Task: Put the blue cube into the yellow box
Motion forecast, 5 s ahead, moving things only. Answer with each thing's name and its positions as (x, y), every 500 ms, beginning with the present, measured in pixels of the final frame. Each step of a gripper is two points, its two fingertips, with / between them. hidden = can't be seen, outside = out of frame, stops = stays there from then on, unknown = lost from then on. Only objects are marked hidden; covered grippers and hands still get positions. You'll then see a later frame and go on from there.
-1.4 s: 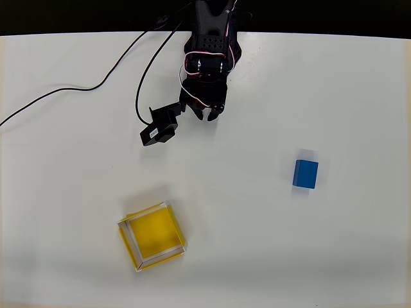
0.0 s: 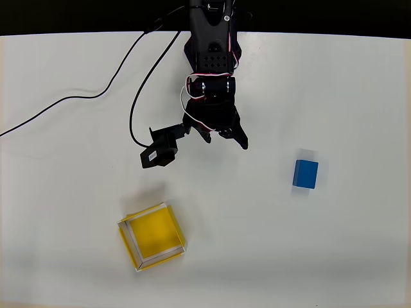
blue cube: (306, 174) (306, 174) (306, 174) hidden hidden (306, 175) hidden (276, 195) (239, 210) (178, 234) (153, 242)
gripper: (211, 144)/(241, 152) (245, 173)/(278, 182) (282, 172)/(314, 180) (293, 175)/(324, 181) (291, 175)/(321, 181) (292, 172)/(318, 176) (292, 173)/(309, 174) (280, 179)/(297, 179) (233, 214)/(251, 216) (161, 239)/(181, 242) (126, 251)/(144, 256)

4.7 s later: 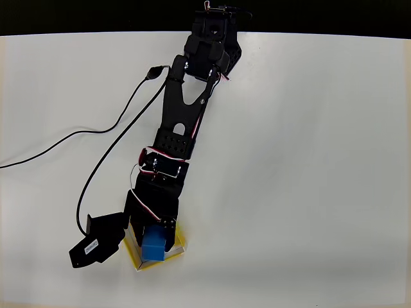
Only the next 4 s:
gripper: (142, 249)/(161, 253) (126, 250)/(143, 254) (137, 244)/(154, 249) (135, 246)/(160, 253) (154, 237)/(176, 241) (192, 180)/(198, 181) (194, 152)/(195, 152) (197, 136)/(197, 136) (200, 119)/(200, 119)

